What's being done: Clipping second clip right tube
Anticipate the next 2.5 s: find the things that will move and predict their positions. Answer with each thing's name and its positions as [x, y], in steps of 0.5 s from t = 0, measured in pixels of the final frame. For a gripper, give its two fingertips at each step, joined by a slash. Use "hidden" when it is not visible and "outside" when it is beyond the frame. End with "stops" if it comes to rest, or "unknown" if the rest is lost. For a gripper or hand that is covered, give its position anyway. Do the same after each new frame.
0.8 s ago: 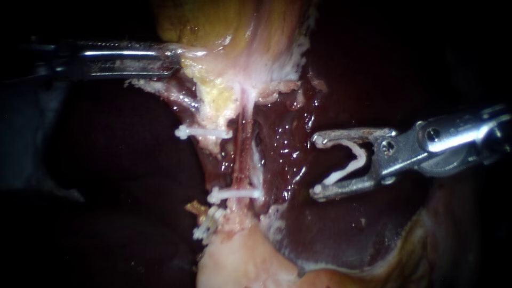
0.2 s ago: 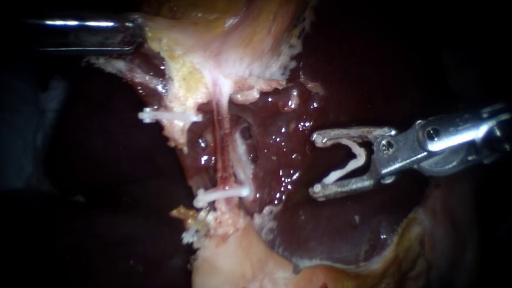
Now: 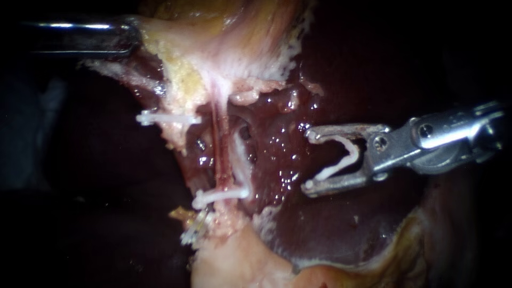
white surgical clip: [336, 156] [280, 170] [239, 178] [226, 183] [218, 198] [211, 212]
right gripper: [307, 134]/[303, 188] [252, 152]/[244, 200] [213, 163]/[203, 206] [200, 169]/[192, 209] [190, 184]/[184, 225] [180, 199]/[176, 241]

